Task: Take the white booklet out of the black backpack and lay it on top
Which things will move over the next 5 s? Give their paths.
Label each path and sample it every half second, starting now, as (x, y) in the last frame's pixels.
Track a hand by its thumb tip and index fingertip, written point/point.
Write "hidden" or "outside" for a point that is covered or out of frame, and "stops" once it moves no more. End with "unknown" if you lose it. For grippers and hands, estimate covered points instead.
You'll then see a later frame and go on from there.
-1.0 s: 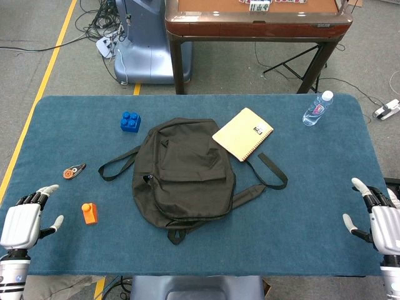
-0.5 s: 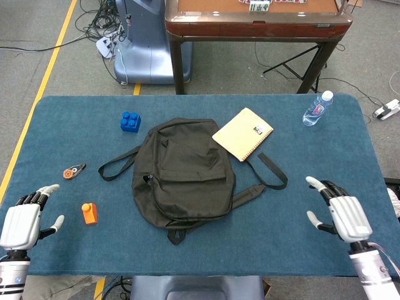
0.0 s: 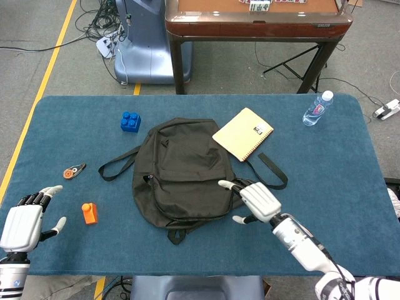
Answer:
black backpack: (183, 173) (183, 173) (183, 173) (182, 179) (180, 185) stops
left robot hand: (65, 218)/(62, 187) (72, 217)/(70, 186) (72, 217)/(70, 186) (73, 216)/(72, 185) (85, 214)/(85, 185) (123, 214)/(128, 192) (162, 213)/(168, 197) (182, 216)/(189, 201) (178, 216)/(188, 199) (171, 210)/(183, 193) (172, 208)/(184, 192)
right robot hand: (234, 218)/(219, 182) (206, 223)/(189, 192) (204, 211)/(190, 191) (193, 198)/(188, 189) (191, 193)/(185, 184) (193, 177)/(188, 167) (196, 165)/(193, 156) (198, 162)/(195, 153) (197, 163)/(194, 155) (197, 164)/(194, 156) (204, 163)/(201, 155)

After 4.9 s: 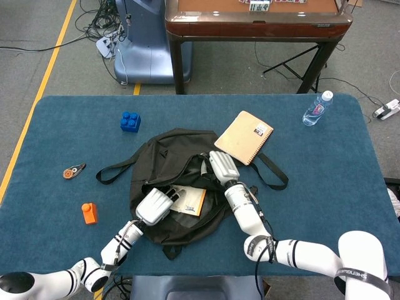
white booklet with yellow edge: (184, 197) (184, 195) (185, 192) (188, 190) (189, 186) (183, 181) (165, 174) (139, 152) (134, 144) (156, 158) (154, 177)
left robot hand: (171, 209)/(184, 193) (173, 205)/(184, 189) (174, 202)/(182, 187) (175, 201)/(181, 186) (178, 197)/(181, 184) (174, 192)/(171, 179) (149, 177)/(147, 166) (120, 158)/(117, 143) (127, 142)/(123, 134) (156, 171)/(154, 159) (155, 181)/(156, 159)
right robot hand: (204, 163)/(201, 155) (204, 164)/(202, 156) (207, 161)/(205, 153) (212, 154)/(211, 146) (215, 146)/(216, 139) (216, 146)/(217, 138) (218, 151)/(220, 144) (213, 168)/(212, 157) (209, 209)/(194, 181) (231, 189)/(221, 163) (270, 169)/(262, 142)

